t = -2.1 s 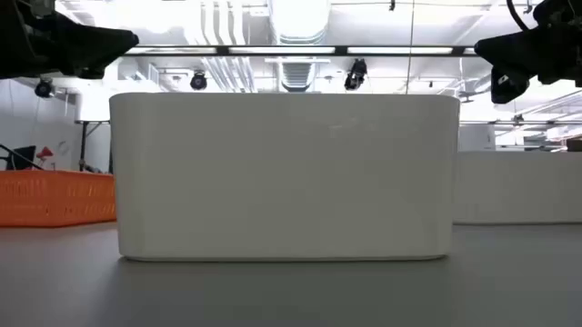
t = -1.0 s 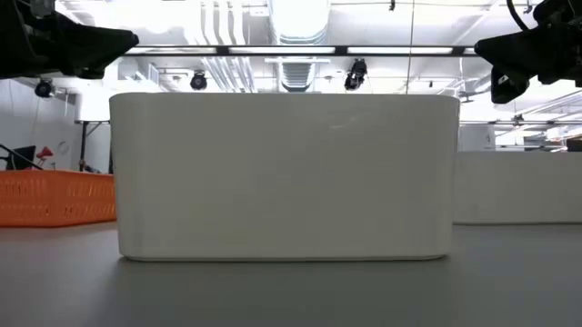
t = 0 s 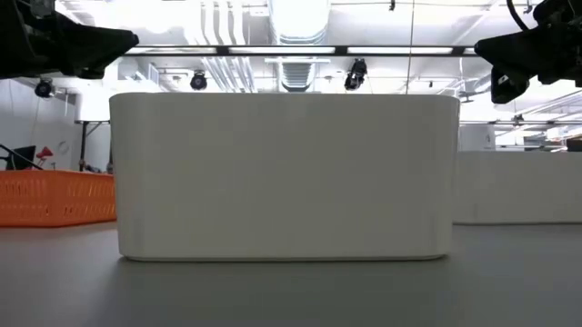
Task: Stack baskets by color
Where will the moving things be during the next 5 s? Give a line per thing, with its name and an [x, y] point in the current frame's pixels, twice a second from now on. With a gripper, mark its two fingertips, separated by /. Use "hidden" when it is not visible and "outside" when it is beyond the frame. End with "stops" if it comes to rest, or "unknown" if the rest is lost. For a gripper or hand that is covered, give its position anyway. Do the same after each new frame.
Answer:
robot's left gripper: [135, 43]/[131, 42] [135, 43]/[131, 42] [135, 44]/[131, 42] [135, 42]/[131, 39] [128, 9]/[123, 1] [132, 14]/[127, 5] outside outside outside outside outside
robot's right gripper: [482, 51]/[482, 51] [482, 51]/[482, 51] [482, 51]/[482, 51] [482, 51]/[482, 51] [482, 49]/[482, 49] [482, 49]/[482, 49] [472, 19]/[472, 19] outside [337, 47]/[337, 47] [303, 93]/[303, 93] [297, 141]/[298, 143]

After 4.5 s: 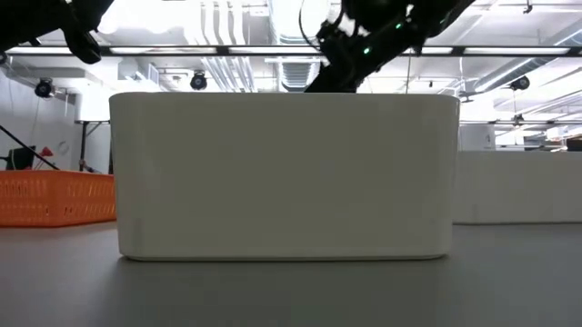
orange slotted basket: hidden hidden hidden hidden hidden [298, 112] [272, 105] hidden hidden hidden hidden
robot's right gripper: [303, 93]/[303, 93] [297, 141]/[298, 143] [312, 164]/[309, 166] [312, 184]/[311, 184] [311, 156]/[311, 156] [305, 95]/[305, 95] [282, 83]/[282, 83] [265, 112]/[265, 113] [270, 97]/[272, 101] [330, 72]/[330, 72] [372, 18]/[372, 18]

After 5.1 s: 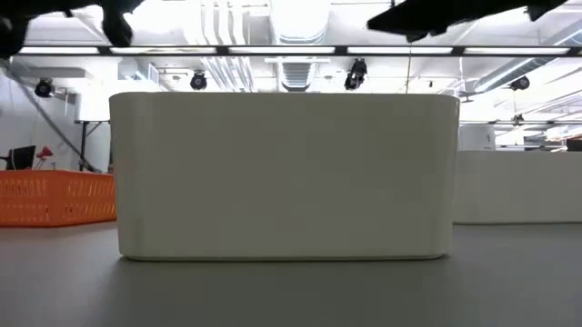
robot's left gripper: outside [220, 36]/[225, 29] [231, 121]/[238, 118] [243, 152]/[249, 151] [226, 173]/[236, 173] [223, 177]/[238, 178] [222, 184]/[233, 185] [226, 185]/[226, 185] [210, 135]/[210, 135] [155, 110]/[155, 110] [135, 138]/[135, 138]
robot's right gripper: [379, 9]/[379, 9] outside [419, 10]/[419, 10] [435, 18]/[435, 18] [437, 23]/[437, 23] stops

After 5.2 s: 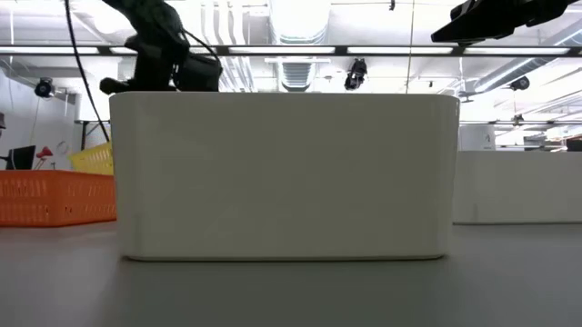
white plastic bin: [284, 176] [284, 176] [284, 176] [284, 176] [284, 176] [284, 176] [284, 176] [284, 176] [287, 173] [308, 150] [330, 123]
yellow slotted basket: [117, 161] [112, 175] hidden hidden hidden hidden hidden hidden hidden hidden [111, 193]
robot's left gripper: [138, 149]/[138, 149] [135, 167]/[135, 168] [133, 160]/[140, 166] [199, 134]/[208, 135] [233, 105]/[242, 101] [234, 101]/[242, 97] [233, 97]/[240, 94] [234, 97]/[240, 95] [235, 96]/[241, 94] [238, 93]/[244, 91] [232, 62]/[240, 63]
robot's right gripper: [438, 27]/[438, 27] [439, 28]/[438, 28] [439, 30]/[439, 30] [440, 34]/[440, 34] [435, 27]/[435, 27] [420, 35]/[419, 36] [430, 16]/[405, 25] [449, 49]/[412, 55] [470, 91]/[433, 96] [464, 130]/[461, 130] [460, 44]/[460, 44]

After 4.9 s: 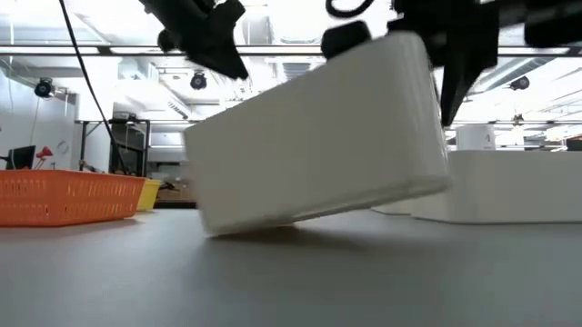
white plastic bin: [324, 140] [355, 56] [387, 109] [407, 136] [409, 154] [410, 171] [411, 181] stops
robot's left gripper: [236, 72]/[244, 72] [231, 42]/[238, 42] [231, 46]/[238, 46] [230, 48]/[237, 49] [230, 48]/[237, 49] [230, 48]/[237, 49] [230, 49]/[237, 50] [230, 51]/[237, 51] [240, 61]/[243, 58] [256, 70]/[260, 66] [161, 106]/[155, 92]
robot's right gripper: [461, 69]/[461, 69] [413, 5]/[413, 5] [389, 99]/[389, 99] [412, 121]/[412, 121] [414, 142]/[414, 142] [415, 141]/[411, 142] [374, 129]/[374, 130] [371, 149]/[371, 149] [382, 94]/[382, 94] [398, 44]/[398, 44] [411, 25]/[411, 25]

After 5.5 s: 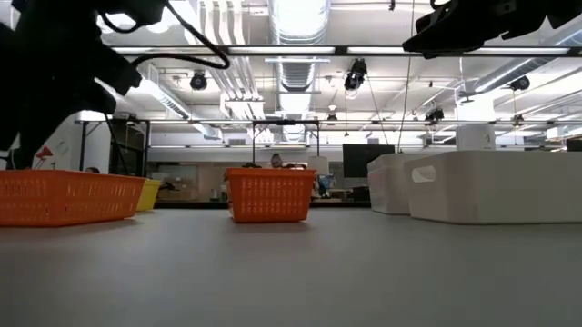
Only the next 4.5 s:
orange slotted basket: [53, 197] [53, 197] [145, 121] [238, 44] [271, 93] [264, 142] [265, 159] [266, 175] [266, 189] [266, 189]
robot's left gripper: [24, 151]/[2, 146] [32, 193]/[21, 193] [97, 139]/[97, 139] outside [291, 66]/[291, 66] [283, 131]/[283, 131] [274, 141]/[276, 141] [279, 112]/[286, 108] [326, 76]/[331, 67] [311, 104]/[316, 100]
robot's right gripper: [413, 29]/[413, 29] [415, 32]/[415, 32] [417, 33]/[417, 33] [434, 30]/[434, 30] [449, 33]/[449, 33] [451, 34]/[450, 34] stops

